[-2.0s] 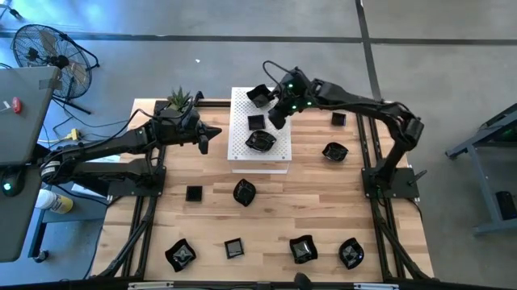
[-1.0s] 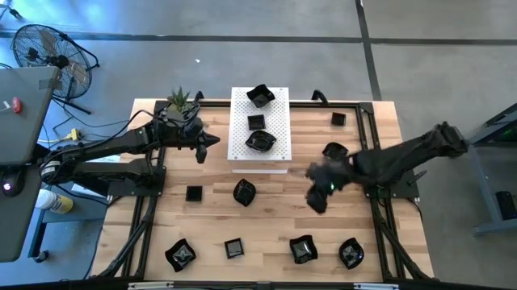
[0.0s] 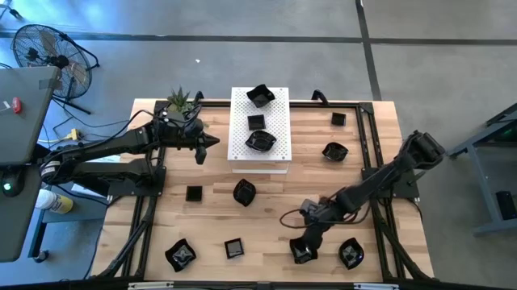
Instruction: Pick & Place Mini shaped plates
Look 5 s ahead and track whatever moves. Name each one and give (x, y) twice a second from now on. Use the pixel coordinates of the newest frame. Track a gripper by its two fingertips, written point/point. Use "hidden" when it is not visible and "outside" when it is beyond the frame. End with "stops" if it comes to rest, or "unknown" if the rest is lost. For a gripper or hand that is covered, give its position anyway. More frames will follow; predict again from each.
black wavy square mini plate: (304, 249) (304, 249) (291, 242) (282, 196) (279, 109) (261, 94) (262, 89) (261, 92) (260, 95) stops
robot's right gripper: (308, 233)/(310, 228) (306, 239)/(307, 235) (298, 235)/(298, 235) (288, 202)/(288, 202) (288, 116)/(289, 116) (275, 98)/(275, 99) (275, 88)/(276, 88) (273, 88)/(274, 88) (270, 89)/(273, 89) (268, 102)/(268, 102) (283, 130)/(283, 130)

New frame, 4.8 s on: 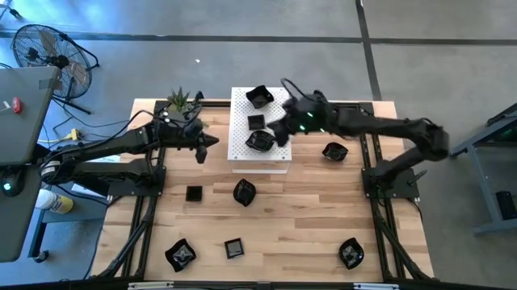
black rounded mini plate: (245, 193) (245, 193) (245, 193) (245, 193) (245, 193) (248, 196) (250, 198) (252, 198) (253, 198) stops
robot's left gripper: (219, 140)/(219, 140) (217, 164)/(217, 164) (222, 182)/(224, 183) (232, 186)/(236, 187) (232, 189)/(237, 189) (238, 191)/(240, 192) (240, 194)/(240, 194) (236, 194)/(240, 195) (236, 195)/(239, 195) (240, 196)/(244, 197) (241, 197)/(246, 198)
robot's right gripper: (267, 125)/(267, 125) (303, 127)/(303, 127) (309, 129)/(309, 129) (308, 133)/(309, 133) stops

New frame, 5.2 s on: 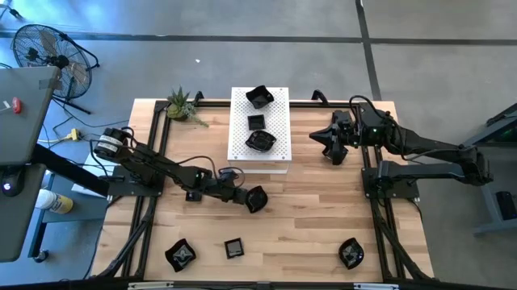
black rounded mini plate: (256, 199) (256, 199) (254, 199) (255, 202) (256, 185) (256, 154) (258, 137) (259, 139) stops
robot's left gripper: (243, 197)/(247, 198) (242, 197)/(246, 198) (245, 197)/(247, 198) (252, 196)/(252, 196) (246, 158)/(246, 158) (248, 120)/(248, 120) (255, 125)/(255, 125) (257, 126)/(257, 127) (258, 127)/(258, 129) (265, 123)/(265, 123) (268, 121)/(268, 121)
robot's right gripper: (308, 136)/(309, 136) (309, 135)/(309, 135) (309, 135)/(309, 135) (308, 135)/(308, 135) (308, 135)/(308, 135) (308, 135)/(308, 135) (308, 136)/(308, 135) (306, 136)/(306, 136) (306, 136)/(306, 136) (306, 135)/(306, 135) (307, 125)/(307, 125)

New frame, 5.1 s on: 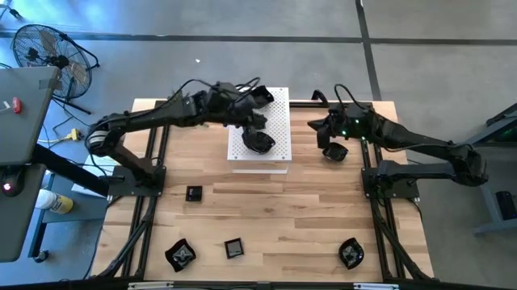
robot's left gripper: (265, 119)/(265, 119) (229, 127)/(229, 127) (197, 159)/(197, 160) (189, 190)/(189, 190) (191, 195)/(192, 200) (196, 197)/(196, 202) (193, 194)/(194, 199) (193, 197)/(193, 197) (195, 190)/(195, 190) (191, 188)/(192, 190) (195, 183)/(196, 184)
robot's right gripper: (307, 123)/(307, 123) (307, 110)/(307, 110) stops

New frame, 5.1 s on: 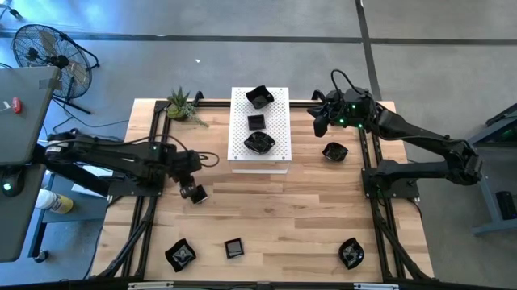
small black square plate: (198, 194) (198, 194) (198, 195) (207, 178) (224, 149) (243, 121) (248, 119) (251, 118) (257, 121) stops
robot's left gripper: (194, 182)/(195, 185) (192, 187)/(193, 191) (193, 189)/(193, 189) (201, 186)/(201, 186) (215, 146)/(215, 146) (237, 121)/(237, 121) (242, 123)/(242, 123) (244, 122)/(244, 122) (250, 123)/(250, 123) (250, 123)/(250, 123) (246, 125)/(249, 124)

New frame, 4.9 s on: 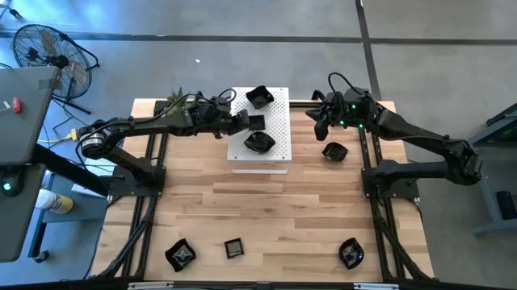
robot's left gripper: (247, 125)/(250, 124) (230, 122)/(232, 122) (230, 122)/(230, 122) (227, 124)/(227, 124) (216, 128)/(216, 128) (212, 128)/(212, 128) (211, 129)/(211, 129) stops
robot's right gripper: (305, 113)/(305, 112) (305, 113)/(305, 112) (307, 110)/(307, 110) (308, 122)/(310, 120) (315, 135)/(318, 133) (325, 130)/(330, 127) (329, 132)/(334, 126) (329, 135)/(332, 129) (333, 145)/(334, 140) (331, 146)/(332, 143) (332, 145)/(332, 144)

